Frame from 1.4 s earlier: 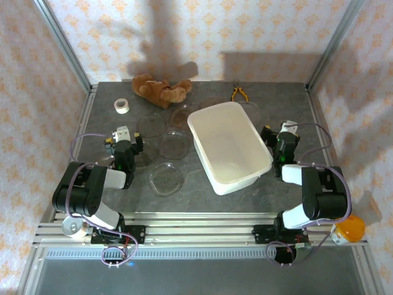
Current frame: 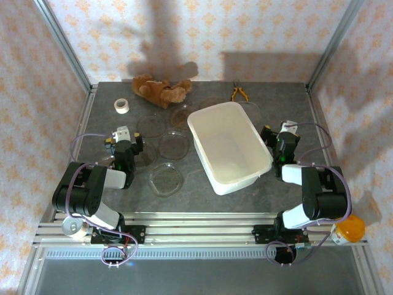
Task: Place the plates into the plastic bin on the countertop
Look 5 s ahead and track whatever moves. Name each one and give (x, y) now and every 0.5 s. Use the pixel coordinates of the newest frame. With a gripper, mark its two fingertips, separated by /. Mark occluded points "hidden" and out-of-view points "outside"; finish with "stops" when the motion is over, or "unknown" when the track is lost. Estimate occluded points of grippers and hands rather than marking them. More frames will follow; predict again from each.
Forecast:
clear plastic plate: (166, 179) (166, 179) (166, 179) (166, 179) (166, 179) (166, 179) (165, 180) (165, 179) (167, 176) (169, 173) (170, 155)
robot's left gripper: (112, 139)/(134, 135) (110, 135)/(133, 131) (108, 125)/(129, 119) (135, 140)/(151, 135) (149, 149)/(163, 146) (140, 176)/(153, 170) (145, 188)/(157, 182) (148, 186)/(154, 183) (153, 181)/(154, 180) (155, 176)/(155, 176) (155, 160)/(155, 160)
robot's right gripper: (269, 128)/(289, 134) (274, 128)/(295, 135) (284, 116)/(307, 123) (272, 110)/(291, 114) (270, 116)/(289, 119) (267, 118)/(285, 120) (267, 118)/(285, 120) (269, 118)/(287, 121) (270, 119)/(288, 121) (270, 118)/(288, 121) (269, 113)/(286, 115)

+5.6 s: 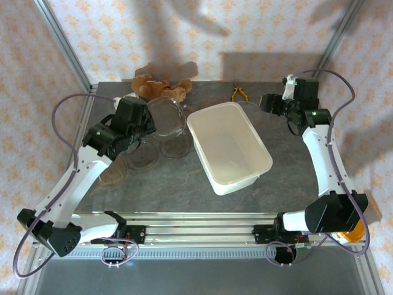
clear plastic plate: (165, 118) (190, 98) (222, 108) (224, 107) (224, 107) (223, 111) (224, 122) (222, 130) (218, 130) (214, 132) (211, 132)
robot's left gripper: (147, 121)/(147, 121) (172, 99)/(172, 99) (203, 103)/(203, 103) (206, 102)/(206, 102) (205, 102)/(205, 102) (199, 103)/(207, 103) (174, 103)/(186, 102) (171, 110)/(183, 109) (174, 114)/(186, 114) stops
robot's right gripper: (265, 101)/(280, 104) (251, 88)/(265, 89) (235, 96)/(247, 94) (238, 100)/(249, 98) (239, 102)/(242, 102) (240, 104)/(240, 104) (244, 119)/(244, 119) (238, 123)/(238, 123) (235, 127)/(235, 127) (236, 136)/(236, 136) (229, 137)/(229, 137)

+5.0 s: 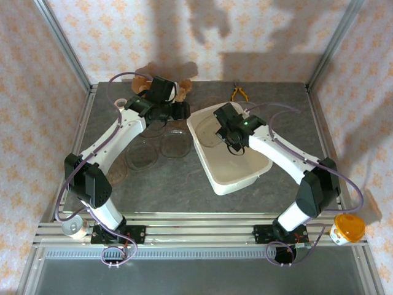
clear plastic plate: (211, 132) (211, 140) (212, 143) (212, 147) stops
robot's left gripper: (175, 113)/(187, 112) (172, 114)/(184, 113) (169, 118)/(180, 117) (168, 121)/(180, 119) (168, 121)/(180, 120) (162, 125)/(174, 121) (158, 154)/(168, 147) (165, 158)/(172, 148) (165, 161)/(172, 152) (166, 161)/(170, 155) (169, 156)/(170, 154)
robot's right gripper: (229, 137)/(229, 137) (226, 146)/(226, 146) (224, 152)/(224, 152) (221, 152)/(224, 155) (218, 142)/(229, 151) (222, 125)/(236, 134) (232, 111)/(248, 117) (230, 115)/(246, 119) stops

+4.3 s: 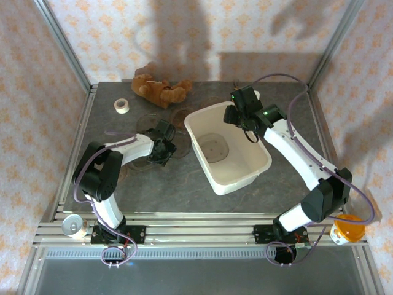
clear plastic plate: (175, 144) (177, 142) (179, 140) (179, 134) (174, 115) (185, 100) (205, 91) (216, 92) (218, 94) (217, 95) (223, 103)
robot's left gripper: (166, 161)/(171, 153) (166, 160)/(168, 158) (171, 152)/(171, 152) (167, 147)/(167, 147) (157, 129)/(157, 129) (163, 103)/(163, 103) (188, 99)/(188, 99) (198, 99)/(198, 99) (200, 101)/(200, 101) (199, 102)/(199, 102) (187, 101)/(197, 96)
robot's right gripper: (230, 115)/(247, 119) (230, 117)/(247, 121) (230, 119)/(247, 122) (230, 119)/(247, 123) (228, 118)/(245, 122) (229, 107)/(242, 115) (225, 100)/(234, 108) (225, 101)/(231, 107) (227, 104)/(229, 107) (228, 106)/(229, 106) (234, 114)/(234, 114)

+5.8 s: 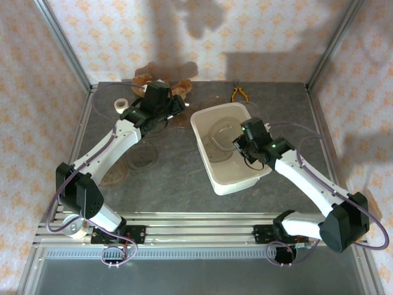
clear plastic plate: (227, 134) (222, 135) (220, 129) (216, 132) (217, 138) (217, 143) stops
robot's left gripper: (171, 107)/(180, 102) (165, 115)/(174, 110) (162, 119)/(171, 114) (161, 121)/(170, 117) (159, 121)/(169, 116) (157, 123)/(166, 118) (157, 124)/(166, 119) (156, 128)/(165, 122) (138, 151)/(146, 142) (139, 170)/(143, 158) (143, 172)/(147, 160)
robot's right gripper: (239, 145)/(240, 145) (234, 146)/(234, 146) (229, 142)/(229, 142) (227, 143)/(227, 143) (225, 149)/(225, 150) (224, 154)/(224, 154) (223, 153)/(227, 158) (221, 137)/(231, 150) (227, 124)/(240, 136) (227, 119)/(241, 129) (229, 117)/(243, 128)

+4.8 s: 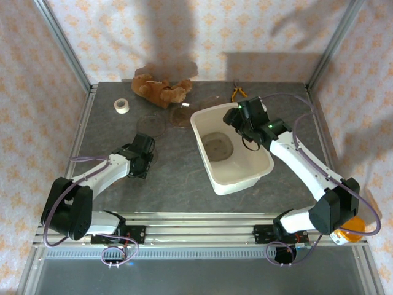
clear plastic plate: (141, 156) (141, 156) (141, 156) (146, 157) (150, 158) (153, 155) (154, 146) (154, 138) (161, 114) (184, 99) (203, 105)
robot's left gripper: (143, 171)/(146, 160) (144, 173)/(148, 162) (145, 174)/(148, 164) (146, 172)/(146, 170) (148, 168)/(148, 168) (147, 172)/(147, 172) (149, 168)/(149, 168) (146, 152)/(146, 152) (147, 127)/(147, 127) (170, 102)/(170, 102) (183, 110)/(183, 110)
robot's right gripper: (229, 118)/(243, 128) (229, 117)/(243, 127) (228, 117)/(242, 128) (228, 117)/(241, 128) (229, 120)/(241, 131) (228, 120)/(241, 130) (229, 119)/(241, 130) (227, 118)/(240, 128) (218, 107)/(232, 114) (209, 100)/(223, 100) (215, 103)/(225, 103)

